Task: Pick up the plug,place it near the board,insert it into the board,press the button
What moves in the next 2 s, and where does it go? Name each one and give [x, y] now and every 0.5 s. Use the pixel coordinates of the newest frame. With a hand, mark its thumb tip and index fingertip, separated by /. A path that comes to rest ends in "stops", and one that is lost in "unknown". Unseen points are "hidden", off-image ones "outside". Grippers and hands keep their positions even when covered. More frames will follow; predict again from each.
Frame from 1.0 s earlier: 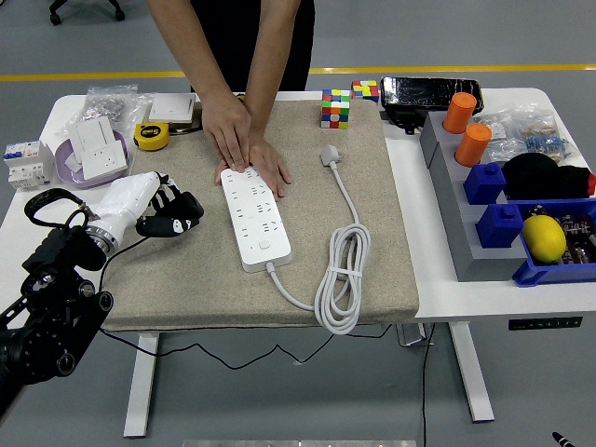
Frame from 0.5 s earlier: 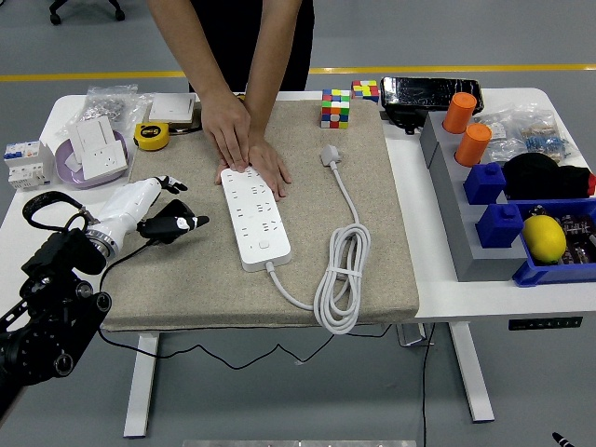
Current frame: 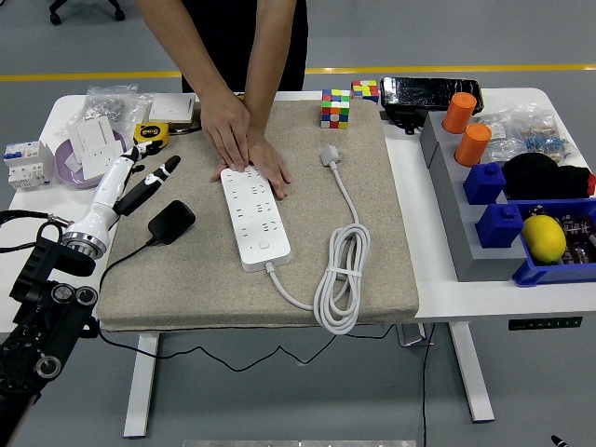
left robot hand: [178, 158]/[161, 143] [103, 152]/[115, 148] [74, 152]/[97, 152] [80, 156]/[102, 157] [87, 159]/[111, 161]
human hand on the left: [247, 143]/[246, 165] [210, 58]/[213, 71] outside outside outside
human hand on the right: [211, 180]/[281, 198] [277, 69]/[299, 81] [343, 18]/[345, 25] [368, 40]/[371, 45] [366, 61]/[368, 67]

